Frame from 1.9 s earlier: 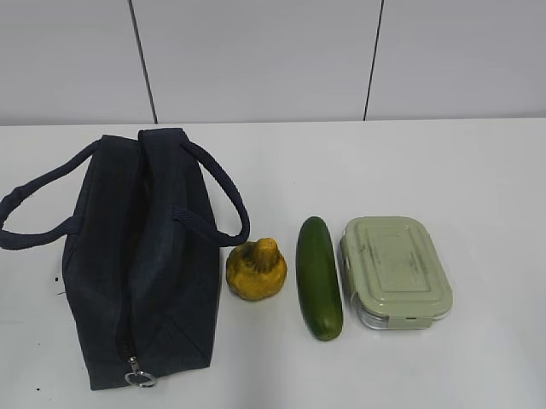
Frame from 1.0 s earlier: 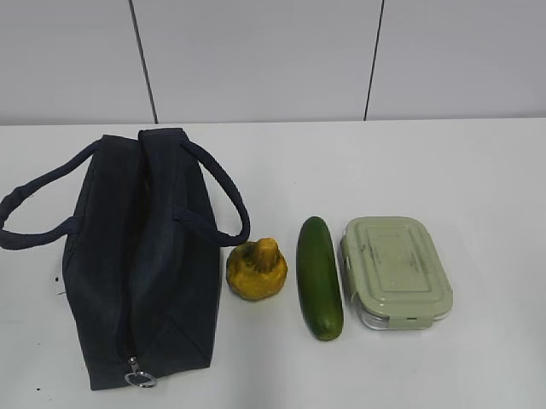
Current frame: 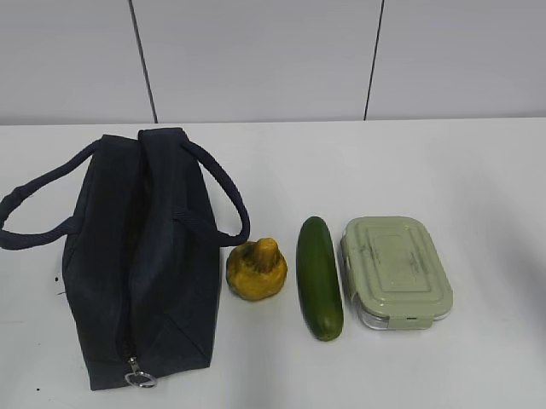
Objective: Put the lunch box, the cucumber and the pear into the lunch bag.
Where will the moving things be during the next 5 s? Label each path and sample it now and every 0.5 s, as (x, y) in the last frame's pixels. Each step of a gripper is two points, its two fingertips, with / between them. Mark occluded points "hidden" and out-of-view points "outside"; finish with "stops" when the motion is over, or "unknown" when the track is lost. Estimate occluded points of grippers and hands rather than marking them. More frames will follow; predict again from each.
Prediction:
robot's right gripper: outside outside (481, 196)/(498, 200) (454, 226)/(465, 235) (452, 229)/(463, 237) (449, 230)/(465, 241) (432, 245)/(461, 268) (425, 245)/(450, 264) (424, 265)/(446, 284) stops

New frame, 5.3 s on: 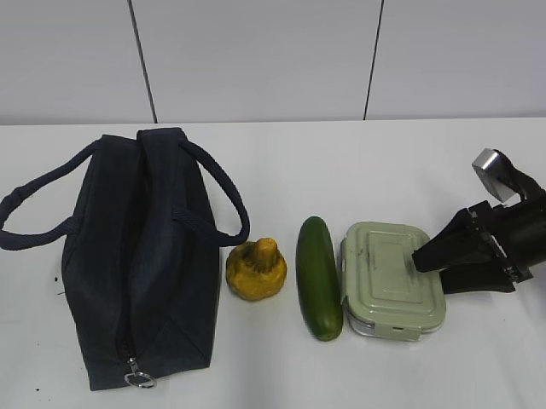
pale green lunch box: (393, 280) (392, 280) (392, 279) (389, 279) (385, 279) (384, 279) (383, 279) (381, 276) (381, 275) (380, 275) (379, 271)
robot's left gripper: outside outside outside outside outside outside outside outside outside/(8, 243) (68, 271)/(97, 268) (88, 272)/(89, 271)
robot's right gripper: (420, 266)/(441, 286) (418, 260)/(438, 281) (417, 266)/(438, 287) (403, 279)/(425, 297) (405, 280)/(420, 294) (404, 279)/(418, 291) (404, 279)/(417, 291) (402, 275)/(415, 287) (401, 273)/(414, 286) (401, 273)/(414, 286) (400, 269)/(412, 281)

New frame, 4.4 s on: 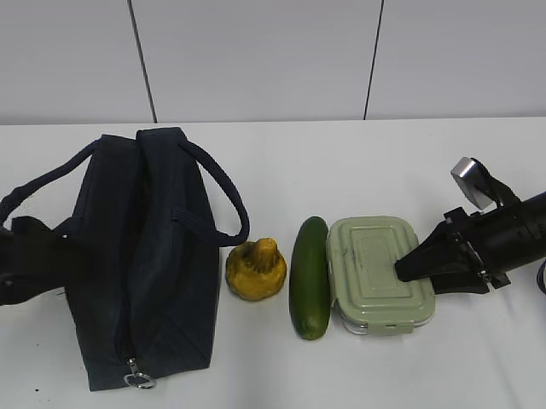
dark blue lunch bag: (141, 258) (140, 253) (139, 248) (139, 245) (138, 242) (137, 240) (136, 239) (135, 238) (135, 237) (138, 234) (141, 232)
pale green lunch box: (381, 275) (379, 271) (379, 262) (382, 234) (385, 189) (368, 129) (254, 62) (133, 72) (123, 113) (167, 167) (174, 192)
robot's left gripper: (63, 267)/(92, 264) (88, 274)/(89, 274) (87, 266)/(87, 266) (86, 262)/(86, 261) (85, 260)/(86, 260) (85, 255)/(86, 255) (85, 253)/(86, 253) (84, 249)/(84, 249) (84, 249)/(84, 248) (82, 243)/(83, 243) (83, 240)/(84, 240)
robot's right gripper: (401, 273)/(414, 286) (400, 271)/(413, 283) (399, 269)/(412, 280) (403, 241)/(416, 252) (406, 197)/(419, 211) (394, 134)/(407, 150) (287, 56)/(300, 77) (171, 69)/(189, 93) (153, 113)/(172, 131) (190, 164)/(211, 174) (204, 191)/(227, 201)

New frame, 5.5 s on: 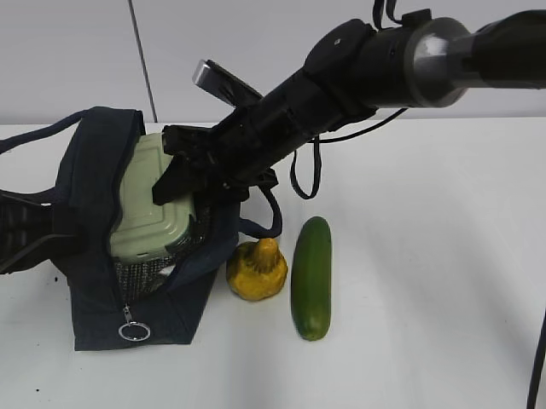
pale green lunch box: (148, 199) (142, 214) (139, 228) (146, 236) stops
green cucumber: (311, 279) (311, 279) (311, 279) (311, 279) (311, 279) (325, 282) (339, 285) (342, 264) (324, 159) (240, 120) (148, 169)
robot's right gripper: (163, 192)/(189, 199) (160, 214)/(185, 222) (151, 208)/(187, 216) (208, 162)/(243, 158) (287, 168)/(324, 159) (296, 241)/(332, 232) (298, 265)/(331, 256) (307, 252)/(334, 241) (300, 136)/(329, 126) (194, 48)/(229, 56) (114, 105)/(147, 121)

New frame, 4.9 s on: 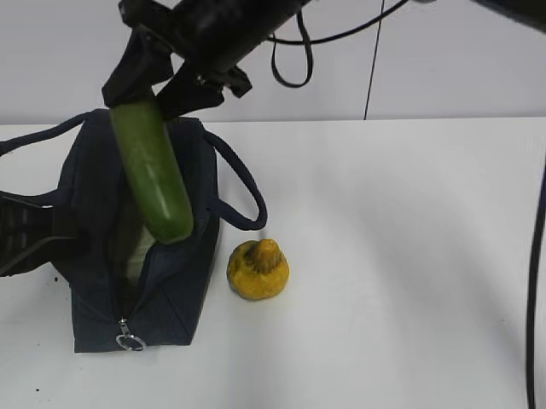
green cucumber: (150, 164) (138, 196) (151, 240) stops
robot's right gripper: (118, 94)/(152, 109) (109, 122)/(146, 142) (116, 110)/(154, 131) (149, 19)/(190, 29) outside (287, 52)/(328, 40) (334, 173)/(371, 156) (288, 213)/(323, 200) (256, 247)/(289, 237) (248, 253)/(280, 244) (255, 253)/(271, 248)

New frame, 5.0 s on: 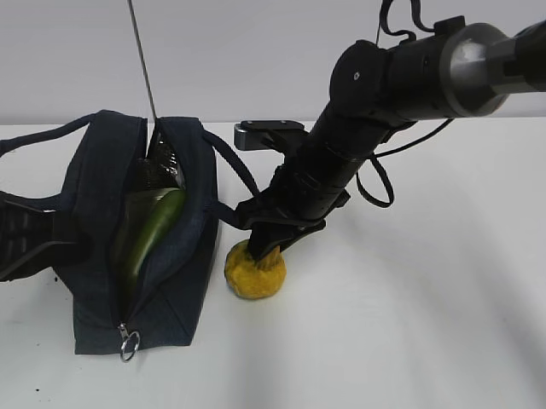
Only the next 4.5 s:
dark blue lunch bag: (137, 232) (137, 232) (137, 232) (137, 232) (137, 232) (137, 232) (137, 232) (137, 232) (138, 233) (143, 217)
green cucumber: (150, 241) (150, 241) (150, 241) (150, 241) (150, 241) (154, 241) (154, 241) (154, 241) (154, 242) (159, 232)
yellow pear: (255, 269) (297, 274) (335, 186) (226, 96) (141, 130) (154, 177) (148, 196) stops
robot's left gripper: (87, 249)/(87, 248) (87, 249)/(87, 248) (87, 249)/(87, 248) (87, 249)/(87, 248) (87, 249)/(87, 248) (87, 249)/(87, 248) (87, 249)/(88, 249) (87, 249)/(88, 248) (87, 248)/(88, 248) (92, 215)/(93, 215)
robot's right gripper: (255, 253)/(272, 248) (301, 260)/(315, 252) (333, 176)/(349, 167) (238, 68)/(258, 69) (156, 104)/(174, 112) (156, 121)/(190, 132) (161, 105)/(198, 115) (192, 149)/(227, 148) (195, 178)/(213, 178) (210, 172)/(211, 172)

